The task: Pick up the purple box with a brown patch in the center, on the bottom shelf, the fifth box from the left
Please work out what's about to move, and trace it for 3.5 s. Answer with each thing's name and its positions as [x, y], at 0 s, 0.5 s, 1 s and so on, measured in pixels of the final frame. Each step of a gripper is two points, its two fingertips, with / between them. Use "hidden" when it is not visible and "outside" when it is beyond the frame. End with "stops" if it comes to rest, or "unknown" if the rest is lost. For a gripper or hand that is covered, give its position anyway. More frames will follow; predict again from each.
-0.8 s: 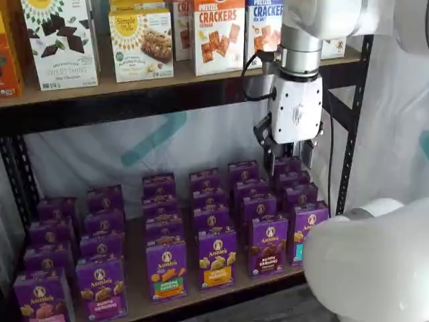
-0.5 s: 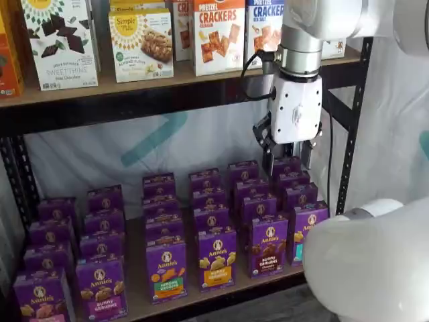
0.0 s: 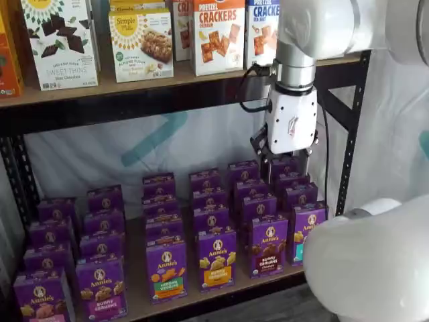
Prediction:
white robot gripper with black fingers: [267, 184]/[305, 177] [266, 202]/[302, 195] [264, 216]/[298, 209] [262, 226]/[294, 219] [261, 230]/[291, 224] [261, 231]/[290, 225] [260, 231]/[288, 225] [259, 227]/[286, 222]

